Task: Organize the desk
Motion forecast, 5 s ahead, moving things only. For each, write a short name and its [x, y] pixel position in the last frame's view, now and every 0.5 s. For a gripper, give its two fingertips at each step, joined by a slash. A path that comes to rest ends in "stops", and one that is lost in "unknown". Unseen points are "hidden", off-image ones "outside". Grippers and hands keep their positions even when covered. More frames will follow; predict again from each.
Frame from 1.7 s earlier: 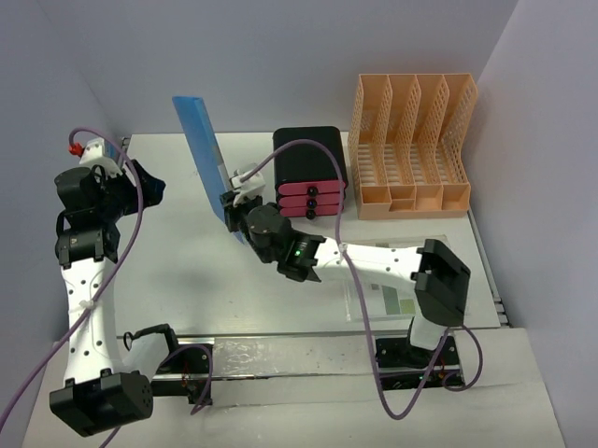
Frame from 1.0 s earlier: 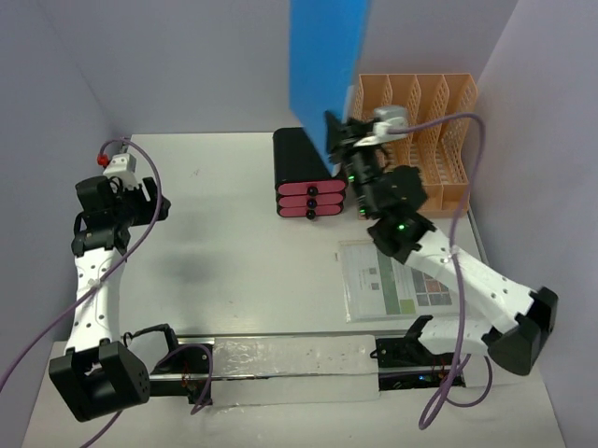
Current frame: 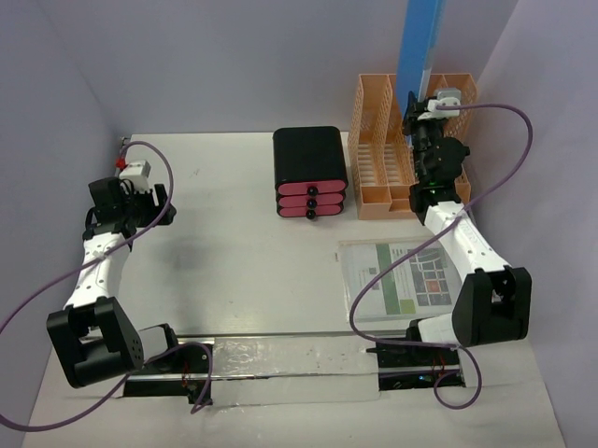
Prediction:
blue folder: [417, 60] [411, 74] [405, 102] [403, 114] [404, 114] [407, 102] [403, 116] [406, 129] stops
robot's left gripper: [152, 210]/[175, 209] [149, 212]/[172, 210] [149, 213]/[172, 211] [150, 213]/[172, 212] [151, 214]/[173, 212] [151, 214]/[173, 212] [151, 214]/[173, 213] [152, 214]/[174, 213] [156, 216]/[177, 216] [159, 219]/[180, 223] [161, 224]/[182, 230]
robot's right gripper: [412, 91]/[418, 91] [408, 105]/[413, 104] [394, 123]/[409, 122] [404, 103]/[419, 104] [410, 100]/[410, 100] [419, 87]/[419, 87] [408, 107]/[408, 107] [405, 126]/[418, 128] [422, 126]/[446, 144] [345, 230]/[372, 235] [330, 262]/[354, 262]

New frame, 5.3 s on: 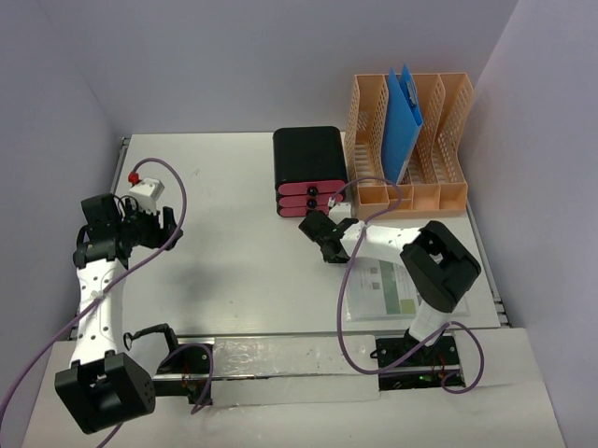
clear document pouch with printed sheet: [403, 279] [396, 281] [363, 275] [337, 264] [319, 255] [310, 250] [297, 250] [278, 257] [276, 260] [291, 245] [352, 161]
robot's left gripper: [160, 225]/[182, 231] [165, 229]/[185, 237] [195, 234]/[211, 250] [248, 237]/[258, 263] [268, 234]/[277, 257] [274, 229]/[288, 250] [275, 234]/[275, 234] [256, 244]/[256, 244] [249, 244]/[249, 244] [248, 236]/[248, 237] [195, 176]/[225, 207]
robot's right gripper: [341, 257]/[341, 257] [334, 262]/[334, 262] [311, 252]/[311, 252] [287, 226]/[287, 226] [276, 213]/[276, 213] [275, 207]/[275, 207] [268, 209]/[268, 209] [309, 213]/[337, 192] [293, 253]/[305, 223] [280, 244]/[280, 244] [314, 212]/[314, 212]

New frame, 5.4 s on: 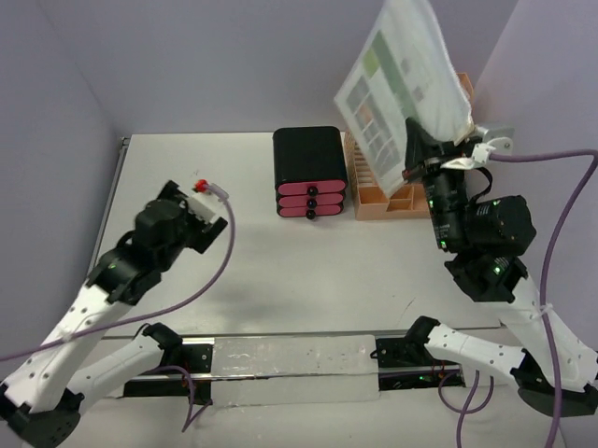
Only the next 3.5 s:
clear document pouch with printed sheet: [402, 93] [393, 92] [385, 90] [377, 95] [378, 118] [378, 123] stops
robot's left gripper: [177, 199]/[208, 221] [164, 205]/[193, 220] [163, 214]/[191, 226] [162, 213]/[190, 225] [161, 213]/[189, 223] [155, 216]/[185, 227] [152, 247]/[183, 257] [153, 250]/[184, 257]
robot's right gripper: [406, 115]/[406, 115] [406, 77]/[406, 77] [389, 85]/[389, 85] [379, 106]/[379, 106] [365, 116]/[389, 120] [379, 122]/[409, 126] [381, 228]/[405, 237] [382, 236]/[405, 249]

